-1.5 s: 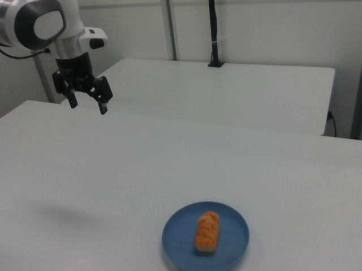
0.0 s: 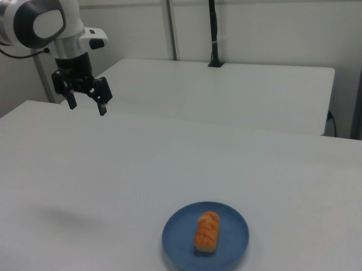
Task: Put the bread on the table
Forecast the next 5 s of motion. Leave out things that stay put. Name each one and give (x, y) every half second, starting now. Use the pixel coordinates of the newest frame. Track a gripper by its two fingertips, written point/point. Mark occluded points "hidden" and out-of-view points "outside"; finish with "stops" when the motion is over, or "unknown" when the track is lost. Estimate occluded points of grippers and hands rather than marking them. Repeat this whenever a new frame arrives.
golden bread loaf: (207, 232) (207, 232) (207, 232) (207, 232) (207, 232) (207, 232) (207, 232) (195, 218) (153, 167) (73, 152) (26, 161)
gripper: (104, 114)/(76, 109) (105, 116)/(77, 111) (130, 125)/(97, 123) (184, 158)/(148, 156) (217, 207)/(182, 202) (227, 230)/(194, 226) (225, 242)/(200, 239) (218, 237)/(202, 235) (173, 176)/(156, 174) (81, 159)/(65, 157) (26, 169)/(10, 168)

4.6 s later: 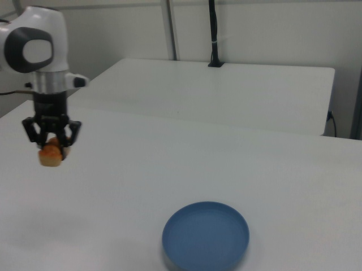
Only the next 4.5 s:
golden bread loaf: (54, 151) (18, 164) (12, 175) (12, 186) (13, 196) stops
gripper: (66, 160)/(50, 159) (21, 172)/(5, 171) (9, 188)/outside (16, 202)/(3, 200) (22, 201)/(1, 197) (25, 179)/(3, 174) (37, 134)/(17, 128) (64, 109)/(46, 99) (101, 105)/(75, 99) (98, 109)/(71, 104)

